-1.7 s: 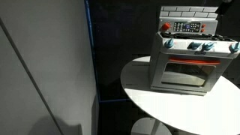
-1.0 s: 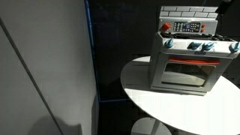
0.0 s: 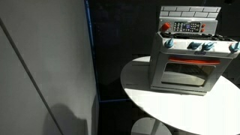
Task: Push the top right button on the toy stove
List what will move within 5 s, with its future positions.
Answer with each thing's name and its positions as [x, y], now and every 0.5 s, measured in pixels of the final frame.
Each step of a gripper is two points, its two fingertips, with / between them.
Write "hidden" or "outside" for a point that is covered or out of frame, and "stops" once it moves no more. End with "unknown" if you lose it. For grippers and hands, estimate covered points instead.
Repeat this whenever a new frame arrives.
black robot gripper: [226, 3]/[230, 4] outside outside outside outside outside [203, 5]/[222, 8] [206, 14]/[227, 15] [203, 19]/[222, 20] [203, 21]/[222, 22] [204, 23]/[223, 24]

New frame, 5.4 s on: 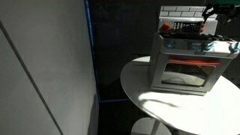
black robot gripper: [203, 24]/[224, 26] [203, 26]/[224, 27] [203, 27]/[224, 27] [203, 27]/[224, 28] [203, 27]/[224, 28] [202, 27]/[224, 28] [202, 27]/[224, 28] [202, 27]/[223, 28] [202, 27]/[223, 28] [206, 22]/[228, 24] [208, 6]/[228, 11]

